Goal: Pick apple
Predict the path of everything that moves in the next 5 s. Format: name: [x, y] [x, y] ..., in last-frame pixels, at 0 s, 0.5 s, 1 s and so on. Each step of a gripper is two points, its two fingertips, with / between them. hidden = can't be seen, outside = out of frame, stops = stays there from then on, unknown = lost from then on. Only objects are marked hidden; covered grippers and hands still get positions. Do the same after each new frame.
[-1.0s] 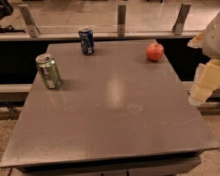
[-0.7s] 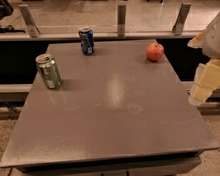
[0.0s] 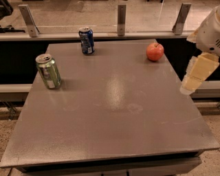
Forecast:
red apple: [155, 52] [155, 52] [155, 52] [155, 52] [155, 52] [155, 52] [155, 52] [155, 52] [155, 51] [154, 48] [151, 43]
robot gripper: [186, 92]/[184, 83] [177, 81]/[177, 73] [171, 71]/[173, 65] [166, 64]/[168, 58] [161, 60]/[163, 54] [155, 58]/[158, 51] [151, 58]/[154, 49] [148, 58]/[151, 48] [149, 57]/[151, 49] [148, 54]/[150, 46] [145, 50]/[147, 42]

